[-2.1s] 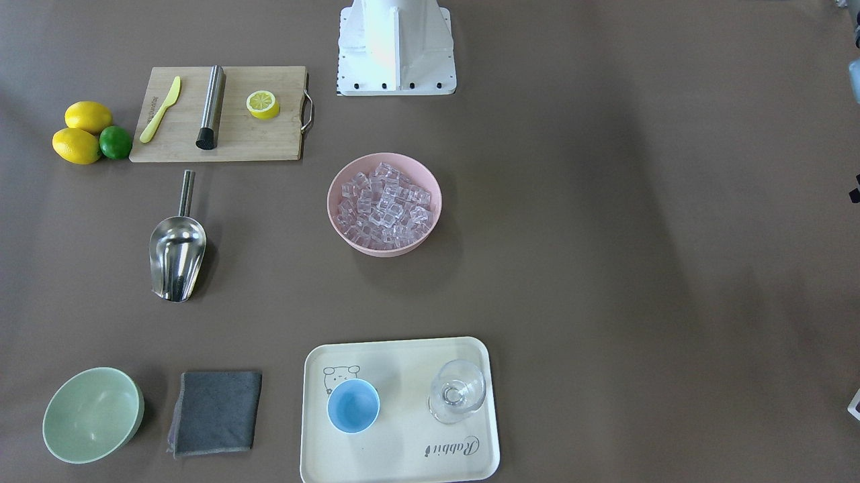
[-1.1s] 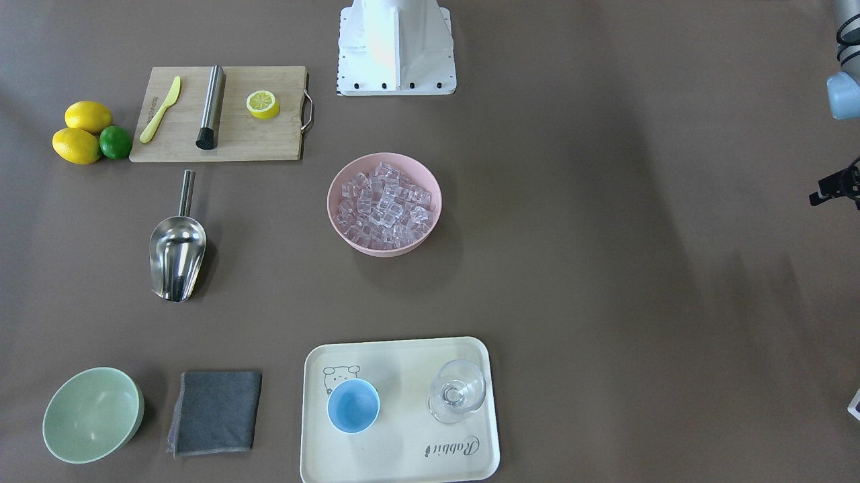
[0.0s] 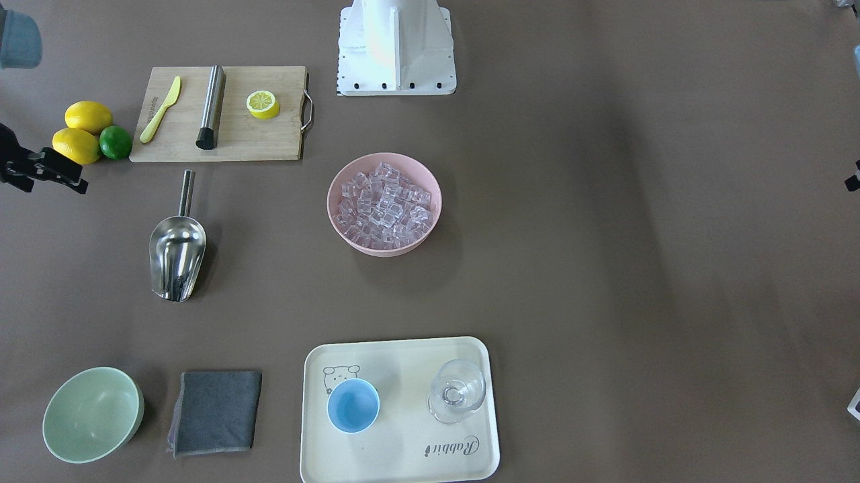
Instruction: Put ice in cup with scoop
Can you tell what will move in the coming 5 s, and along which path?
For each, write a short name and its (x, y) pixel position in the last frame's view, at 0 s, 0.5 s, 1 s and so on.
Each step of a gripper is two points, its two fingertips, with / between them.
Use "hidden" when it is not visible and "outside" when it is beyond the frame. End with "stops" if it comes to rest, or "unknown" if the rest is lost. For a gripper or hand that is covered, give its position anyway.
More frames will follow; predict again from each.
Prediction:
metal scoop: (179, 248) (179, 248) (179, 248) (178, 248) (175, 245) (166, 240) (163, 231) (196, 203) (223, 191) (250, 183) (274, 175)
robot's left gripper: outside/(853, 184) (785, 199)/(738, 182) (621, 207)/(586, 172) (527, 197)/(504, 159) (494, 192)/(475, 156) (470, 216)/(453, 181) (462, 235)/(449, 200) (449, 245)/(436, 209) (439, 240)/(427, 203) (432, 237)/(421, 199) (431, 236)/(420, 198)
robot's right gripper: (83, 189)/(33, 188) (187, 183)/(142, 182) (211, 187)/(165, 186) (217, 189)/(173, 189) (187, 197)/(174, 197) (185, 194)/(174, 194) (172, 174)/(159, 177) (169, 162)/(158, 170) (159, 143)/(152, 153) (164, 137)/(161, 149) (204, 166)/(203, 178)

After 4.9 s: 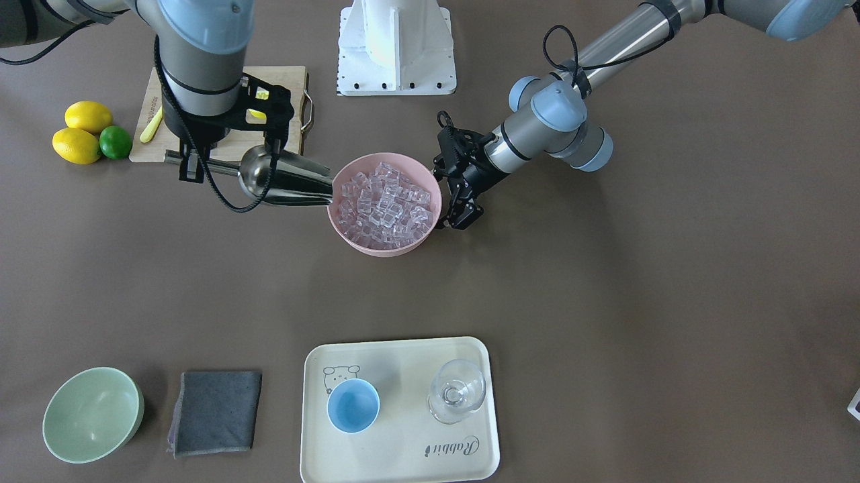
metal scoop: (273, 176) (278, 171) (286, 168) (293, 169) (299, 174) (304, 180) (313, 185) (327, 190) (340, 196) (351, 200) (358, 204)
robot's right gripper: (196, 162)/(195, 175) (212, 161)/(212, 174) (211, 147)/(210, 160) (224, 149)/(222, 162) (238, 154)/(235, 166) (244, 153)/(242, 165) (248, 157)/(245, 169) (265, 169)/(263, 181) (283, 177)/(281, 188) (299, 183)/(296, 194) (309, 188)/(306, 199)

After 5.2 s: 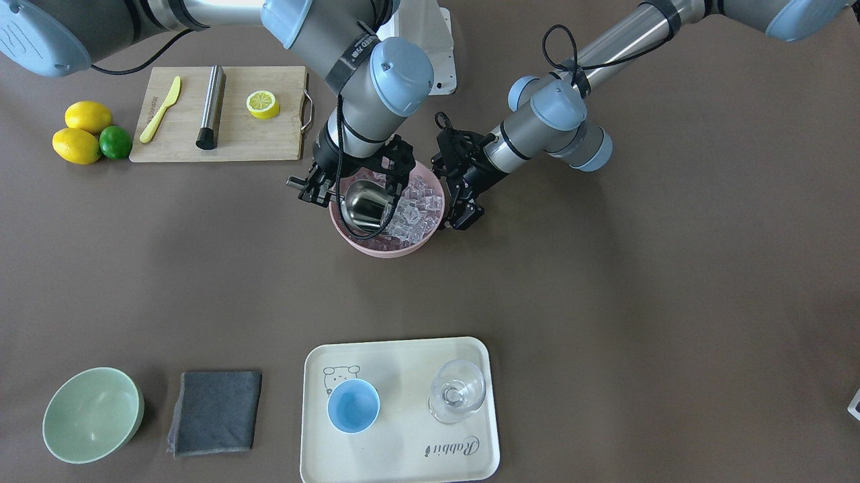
metal scoop: (361, 205) (361, 205) (362, 206) (365, 208) (359, 202) (353, 196) (353, 199) (352, 210) (341, 233) (313, 269) (285, 305)
scoopful of clear ice cubes: (402, 217) (402, 217) (402, 218) (403, 218) (395, 214) (387, 211) (380, 210) (367, 218) (341, 238) (314, 272) (288, 306)
robot's right gripper: (309, 188)/(306, 198) (305, 187)/(302, 197) (306, 188)/(303, 198) (311, 187)/(308, 197) (299, 180)/(295, 190) (292, 172)/(286, 181) (289, 178)/(282, 187) (307, 185)/(299, 195) (294, 205)/(285, 214) (258, 216)/(248, 224) (250, 240)/(238, 248)

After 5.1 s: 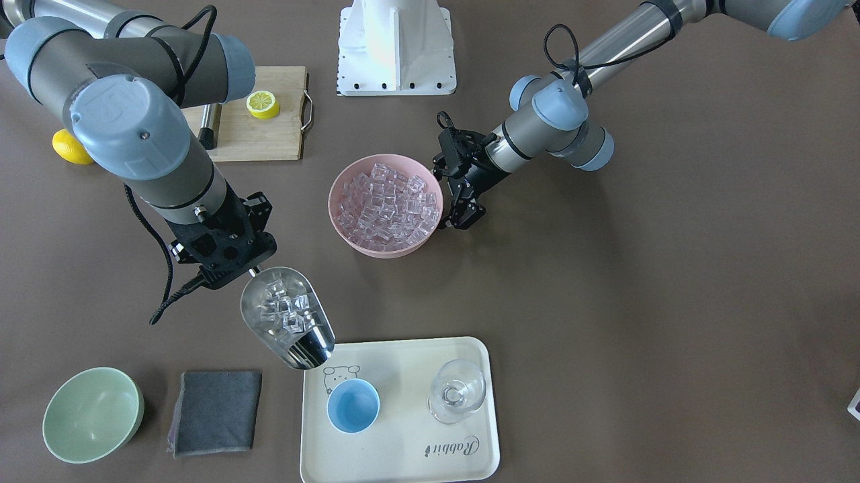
metal scoop: (282, 309) (287, 317) (291, 326) (296, 335) (301, 341) (306, 347) (277, 347) (241, 346) (149, 325) (121, 303) (114, 281)
scoopful of clear ice cubes: (285, 310) (291, 322) (297, 335) (304, 348) (328, 377) (352, 405) stops
robot's left gripper: (432, 236)/(420, 198) (432, 236)/(420, 198) (433, 236)/(420, 198) (433, 236)/(420, 198) (433, 236)/(421, 198) (433, 236)/(421, 198) (433, 236)/(421, 198) (445, 236)/(431, 198) (520, 230)/(496, 193) (664, 253)/(618, 222) (786, 252)/(726, 236)
robot's right gripper: (251, 246)/(239, 253) (269, 277)/(256, 285) (265, 268)/(252, 275) (258, 255)/(244, 262) (262, 261)/(248, 268) (266, 266)/(252, 274) (265, 268)/(252, 276) (210, 265)/(195, 273) (132, 244)/(116, 250) (86, 213)/(71, 216) (109, 208)/(95, 208)

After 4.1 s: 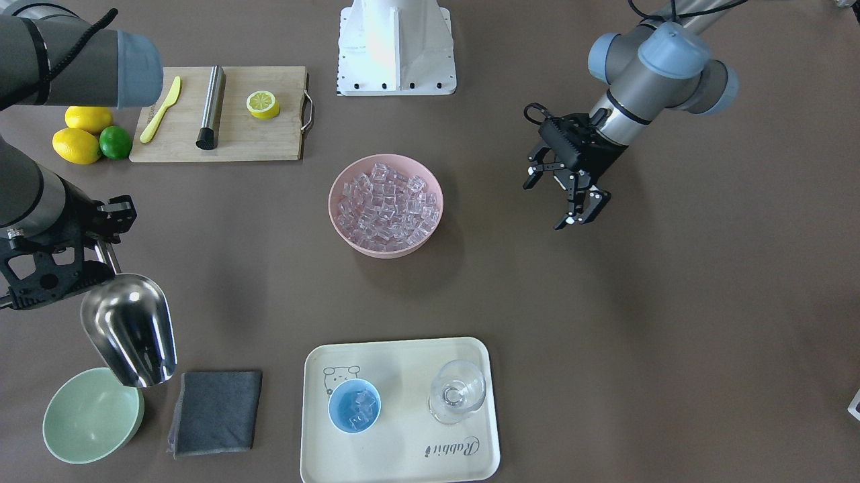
metal scoop: (126, 319) (119, 297) (112, 276) (117, 263) (132, 257) (146, 250) (151, 248) stops
robot's left gripper: (549, 233)/(520, 196) (705, 256)/(653, 230) (807, 248)/(746, 234) outside/(819, 207) outside outside outside outside outside outside outside
robot's right gripper: (117, 237)/(101, 243) (86, 208)/(71, 210) (119, 208)/(106, 207) (161, 197)/(149, 196) (167, 190)/(155, 189) (171, 191)/(159, 190) (175, 188)/(163, 188) (178, 189)/(157, 188) (171, 197)/(129, 195) (75, 217)/(17, 221) outside

